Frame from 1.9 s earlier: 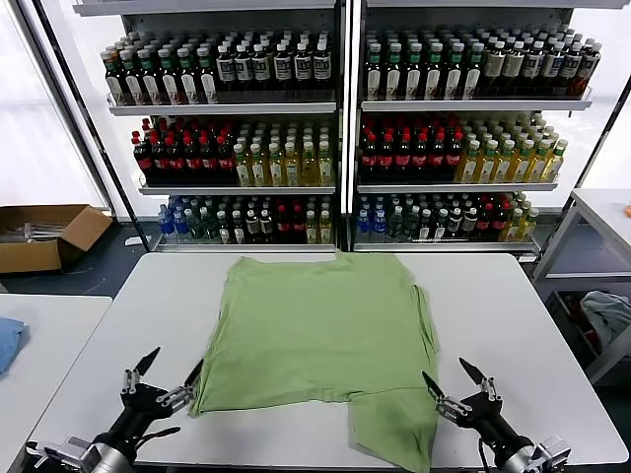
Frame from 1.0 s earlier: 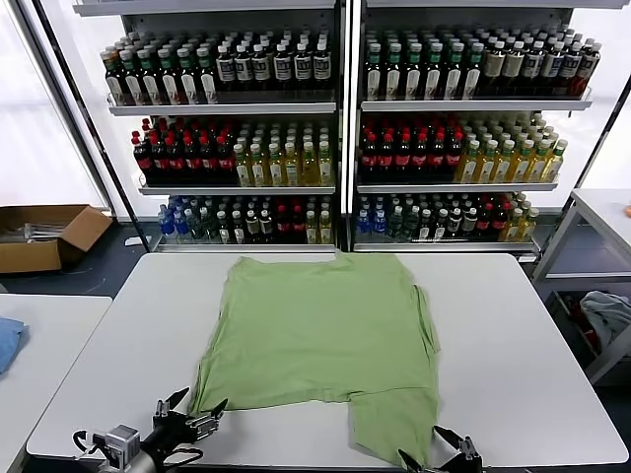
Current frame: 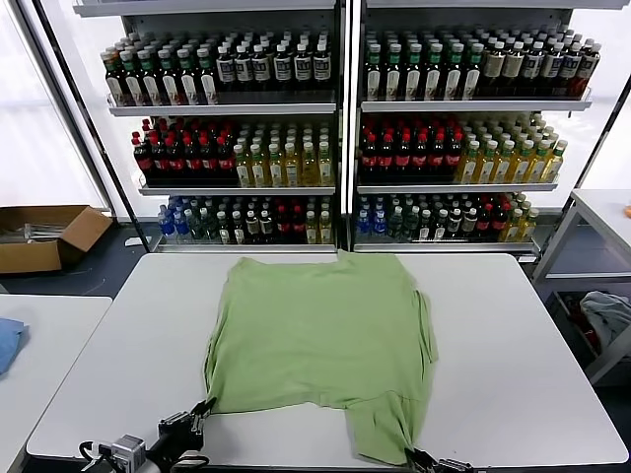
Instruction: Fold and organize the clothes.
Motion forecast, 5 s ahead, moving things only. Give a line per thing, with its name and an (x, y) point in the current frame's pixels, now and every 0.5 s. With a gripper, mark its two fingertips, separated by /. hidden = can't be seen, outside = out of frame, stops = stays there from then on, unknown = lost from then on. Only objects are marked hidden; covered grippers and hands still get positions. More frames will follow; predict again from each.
green polo shirt: (325, 342) (323, 345) (323, 340) (325, 324) (324, 318) (323, 317) (323, 317) (323, 318) (320, 326) (311, 353) (306, 367)
robot's left gripper: (212, 404)/(214, 405) (206, 403)/(208, 404) (210, 377)/(212, 378) (210, 336)/(213, 336) (207, 317)/(220, 319) (190, 332)/(223, 335) (196, 342)/(227, 343) (204, 346)/(215, 346) (206, 357)/(208, 357) (187, 398)/(189, 398) (151, 408)/(170, 408)
robot's right gripper: (407, 453)/(405, 455) (398, 451)/(396, 453) (412, 383)/(410, 384) (418, 327)/(416, 327) (416, 313)/(401, 315) (433, 336)/(399, 344) (421, 362)/(403, 366) (419, 368)/(416, 369) (422, 376)/(419, 376) (420, 407)/(417, 408) (435, 397)/(412, 406)

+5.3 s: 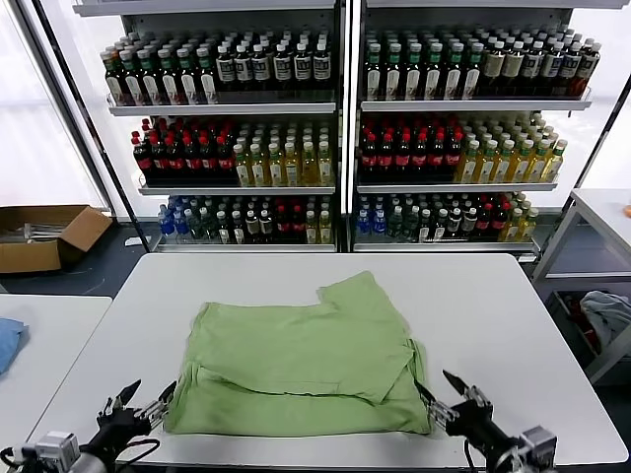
green polo shirt: (306, 367) (306, 367) (306, 367) (306, 367) (306, 367) (306, 367) (304, 371) (303, 377) (302, 384) (302, 392) (302, 392)
robot's left gripper: (143, 382)/(176, 382) (176, 336)/(210, 341) (198, 307)/(228, 312) (198, 303)/(227, 308) (210, 309)/(226, 312) (219, 308)/(220, 308) (212, 296)/(214, 296) (196, 306)/(199, 306) (191, 347)/(194, 348) (158, 363)/(181, 369) (142, 370)/(185, 371)
robot's right gripper: (447, 356)/(413, 367) (417, 294)/(387, 303) (394, 279)/(367, 287) (382, 279)/(357, 287) (370, 284)/(360, 287) (365, 282)/(363, 283) (371, 278)/(369, 278) (389, 301)/(387, 302) (409, 359)/(403, 361) (466, 348)/(437, 354) (506, 344)/(465, 347)

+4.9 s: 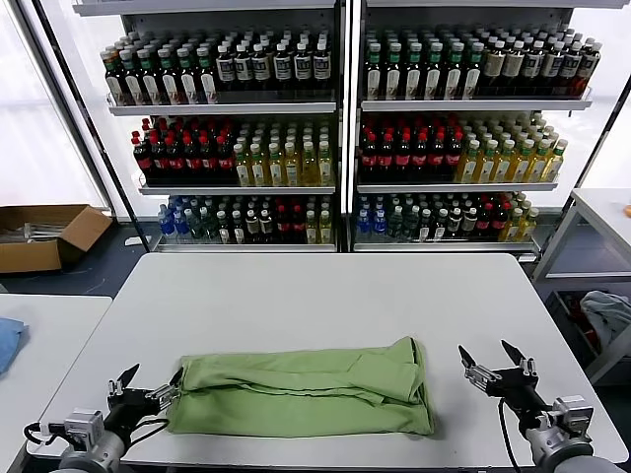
green polo shirt: (302, 392) (302, 392) (287, 391) (258, 390) (184, 378) (174, 374) (198, 379) (211, 382) (214, 382) (216, 383) (219, 383)
robot's left gripper: (140, 367)/(182, 369) (158, 383)/(199, 380) (179, 391)/(198, 389) (161, 382)/(164, 382) (48, 336)/(51, 336) (106, 306)/(108, 306) (198, 343)/(201, 343) (241, 366)/(253, 367) (236, 352)/(270, 355) (188, 355)/(227, 358) (230, 367)/(267, 373)
robot's right gripper: (504, 343)/(462, 347) (514, 344)/(472, 348) (516, 339)/(474, 342) (519, 337)/(477, 340) (516, 335)/(474, 338) (515, 338)/(473, 341) (516, 341)/(474, 344) (515, 346)/(473, 349) stops

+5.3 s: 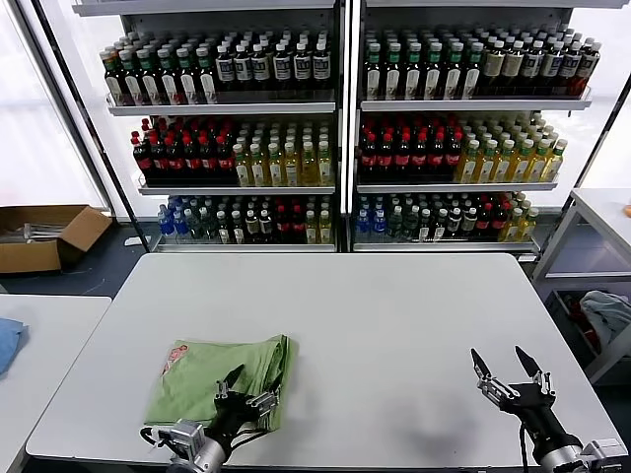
green polo shirt: (221, 383) (221, 383) (221, 383) (222, 382) (223, 382) (204, 378) (75, 368) (67, 359) (131, 368) (201, 365) (239, 368)
robot's left gripper: (244, 367)/(281, 374) (175, 346)/(215, 345) (157, 371)/(195, 366) (165, 381)/(194, 375) (185, 377)/(192, 376) (154, 369)/(157, 368) (21, 350)/(25, 349) (20, 326)/(24, 325) (155, 353)/(159, 352) (248, 345)/(250, 345) (270, 333)/(289, 329)
robot's right gripper: (514, 349)/(472, 350) (507, 350)/(466, 351) (512, 352)/(470, 354) (512, 352)/(470, 354) (511, 354)/(468, 355) (507, 350)/(465, 351) (503, 346)/(462, 348) (513, 350)/(472, 350) (515, 353)/(473, 353) (502, 357)/(459, 358) (449, 356)/(408, 361)

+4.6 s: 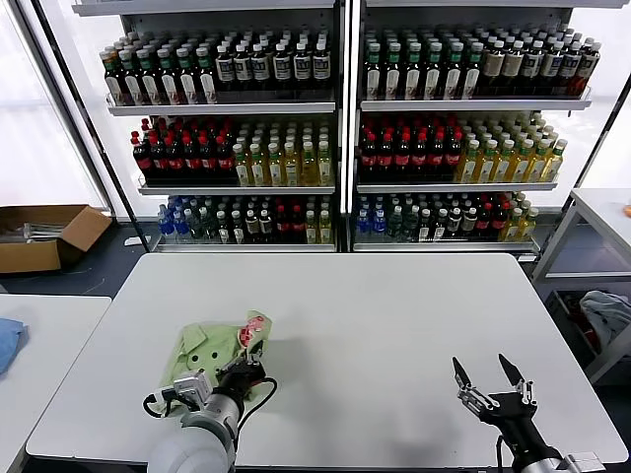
green polo shirt: (215, 364) (245, 370) (245, 370) (261, 369) (288, 367) (315, 365) (325, 365) (324, 365) (322, 365) (324, 365) (320, 375)
robot's left gripper: (257, 345)/(260, 344) (266, 328)/(289, 323) (217, 315)/(253, 304) (197, 313)/(232, 300) (189, 313)/(224, 298) (188, 316)/(223, 300) (188, 320)/(223, 304) (181, 326)/(215, 310) stops
robot's right gripper: (495, 357)/(452, 359) (431, 356)/(391, 361) (337, 363)/(303, 369) (294, 377)/(279, 381) (318, 373)/(315, 374) (372, 362)/(370, 364) (393, 344)/(373, 354) (384, 346)/(350, 357) (366, 327)/(330, 337) (365, 341)/(331, 349) (353, 337)/(317, 345)

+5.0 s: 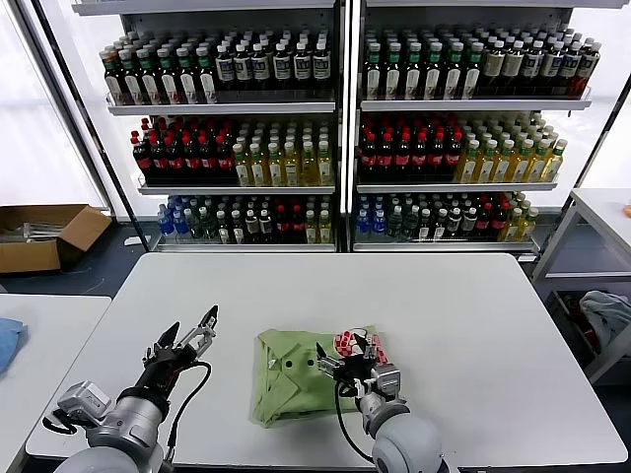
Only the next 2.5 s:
robot's left gripper: (181, 324)/(217, 309) (176, 326)/(212, 310) (158, 321)/(197, 309) (147, 314)/(189, 309) (144, 318)/(189, 319) (139, 322)/(185, 324)
robot's right gripper: (353, 337)/(317, 345) (334, 348)/(298, 359) (366, 314)/(328, 323) (454, 312)/(412, 318) (491, 336)/(448, 342) (489, 348)/(447, 353)

